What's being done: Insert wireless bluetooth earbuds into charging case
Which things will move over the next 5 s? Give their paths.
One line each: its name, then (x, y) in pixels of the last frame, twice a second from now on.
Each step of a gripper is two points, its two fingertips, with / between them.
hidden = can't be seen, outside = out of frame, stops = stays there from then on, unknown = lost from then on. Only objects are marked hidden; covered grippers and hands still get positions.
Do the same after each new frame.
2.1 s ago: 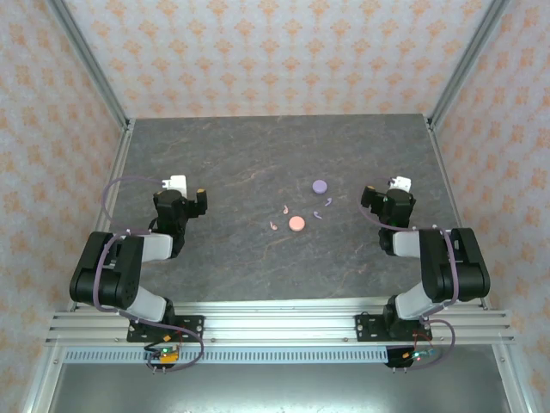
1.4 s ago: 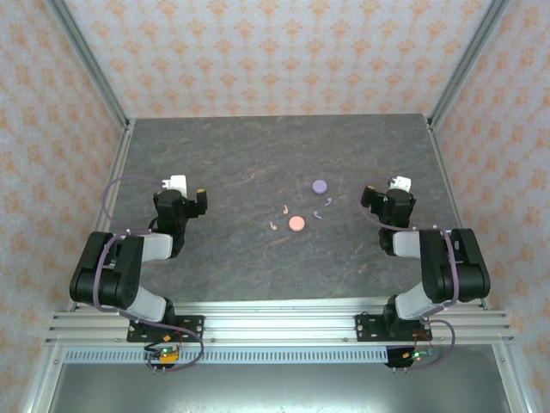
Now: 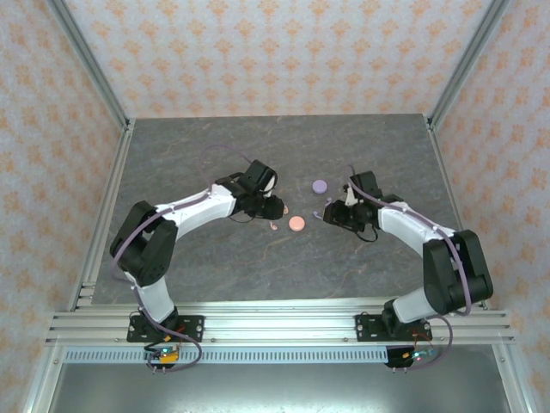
left gripper: (281, 216)/(282, 213) (285, 216)/(286, 213) (289, 220)/(290, 215) (291, 226)/(292, 221) (292, 218)/(293, 214) (293, 211)/(294, 207) (297, 210)/(297, 206) (298, 215)/(298, 210) (293, 220)/(293, 215) (288, 225)/(288, 221) (290, 221)/(286, 223)
right gripper: (324, 219)/(327, 221) (314, 221)/(317, 224) (307, 222)/(311, 224) (306, 219)/(309, 222) (309, 221)/(312, 224) (312, 223)/(315, 226) (311, 226)/(313, 229) (308, 228)/(311, 231) (308, 224)/(311, 228) (308, 221)/(312, 225) (308, 224)/(313, 229)

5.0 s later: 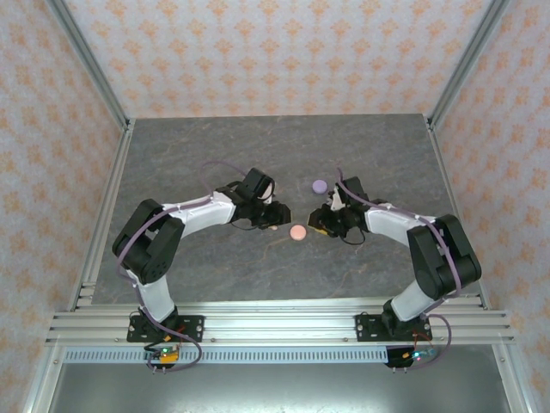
round pink charging case: (297, 232) (297, 232) (297, 232) (297, 232) (297, 232) (297, 231) (295, 221) (294, 205) (295, 194) stops
left gripper: (290, 221)/(286, 223) (292, 224)/(284, 227) (295, 230)/(288, 233) (298, 230)/(291, 234) (299, 230)/(292, 234) (297, 229)/(294, 233) (293, 219)/(291, 223) (293, 202)/(291, 207) (294, 193)/(293, 196) stops
right gripper: (308, 224)/(313, 229) (304, 224)/(308, 230) (303, 225)/(307, 232) (303, 226)/(307, 233) (303, 226)/(306, 232) (304, 225)/(306, 231) (311, 214)/(315, 219) (312, 201)/(317, 208) (305, 193)/(312, 200) (299, 189)/(306, 197) (297, 189)/(305, 197)

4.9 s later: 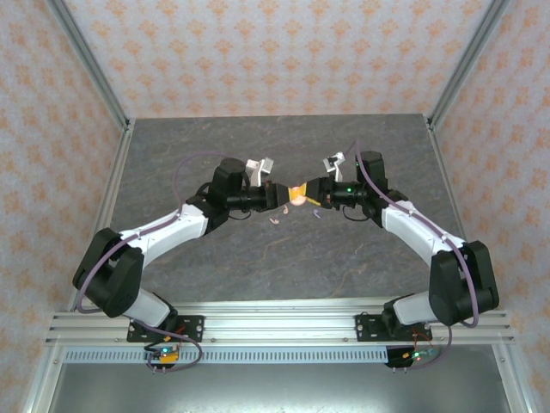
round pink charging case: (297, 196) (294, 189) (292, 184) (292, 185) (292, 187) (292, 189) (290, 193) (283, 199) (278, 199) (281, 200) (289, 198)
left gripper: (297, 194)/(296, 198) (294, 190)/(292, 193) (291, 187)/(290, 190) (292, 190)/(291, 191) (294, 192)/(292, 193) (295, 195)/(293, 195) (294, 199)/(290, 198) (288, 206)/(281, 202) (283, 206)/(274, 198) (285, 207)/(277, 200) (293, 205)/(284, 197)
right gripper: (297, 190)/(305, 198) (295, 184)/(303, 191) (293, 179)/(301, 186) (292, 181)/(300, 188) (292, 183)/(299, 190) (292, 185)/(299, 191) (293, 187)/(299, 192) (296, 189)/(299, 192) (298, 194)/(300, 194) (296, 196)/(298, 195) (293, 197)/(299, 189)

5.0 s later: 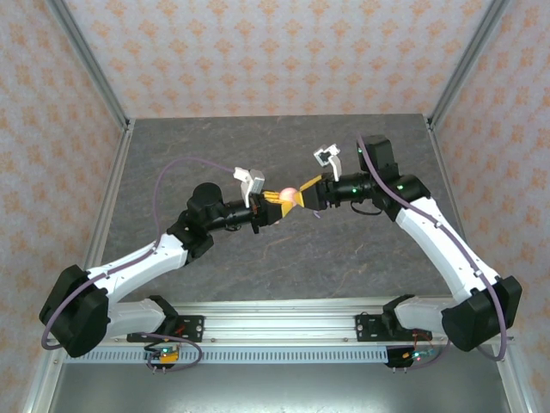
round pink charging case: (289, 198) (290, 199) (291, 201) (292, 203) (293, 204) (294, 207) (295, 207) (297, 207) (289, 211) (277, 212) (275, 212)
left gripper: (293, 205)/(284, 197) (294, 206)/(285, 198) (296, 208)/(287, 200) (297, 211)/(289, 201) (298, 212)/(290, 203) (299, 214)/(291, 204) (300, 215)/(292, 204) (302, 217)/(293, 206) (294, 219)/(285, 210) (282, 220)/(273, 212) (280, 221)/(271, 212)
right gripper: (293, 197)/(299, 189) (293, 203)/(299, 194) (294, 205)/(300, 197) (295, 206)/(301, 199) (296, 208)/(302, 201) (297, 206)/(303, 200) (297, 202)/(303, 198) (298, 192)/(301, 193) (303, 183)/(305, 185) (294, 195)/(296, 196) (279, 198)/(283, 200)

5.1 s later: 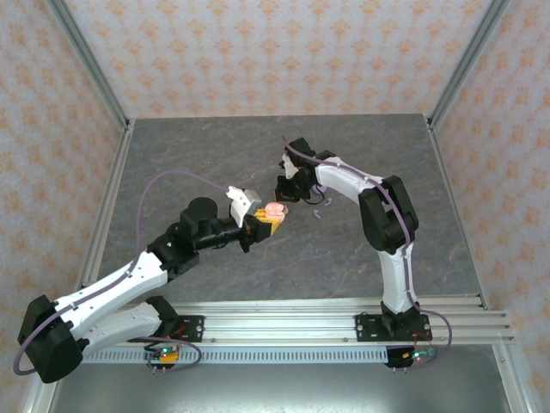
right gripper: (276, 199)/(281, 201) (276, 203)/(285, 205) (280, 207)/(289, 208) (284, 211)/(293, 212) stops

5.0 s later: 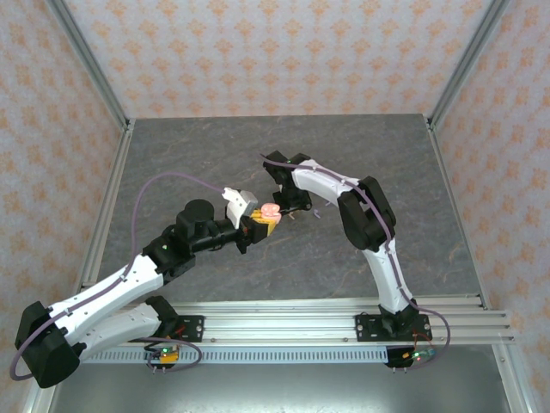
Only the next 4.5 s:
round pink charging case: (271, 213) (271, 213) (272, 213) (273, 213) (273, 209) (275, 204) (279, 199) (283, 194) stops
pink earbud: (290, 215) (294, 214) (298, 213) (302, 208) (300, 189) (292, 177) (285, 180) (281, 187) stops
left gripper: (276, 222)/(267, 213) (277, 221)/(268, 213) (279, 220)/(269, 213) (280, 220)/(271, 213) (279, 216)/(270, 209) (282, 210)/(272, 204) (287, 204)/(276, 200) (290, 200)/(279, 196) stops
right gripper: (286, 213)/(290, 213) (291, 212)/(295, 212) (295, 210)/(300, 211) (300, 205)/(304, 206) (299, 184)/(302, 187) (291, 172)/(293, 174) (284, 174)/(286, 177) (279, 181)/(282, 184) stops

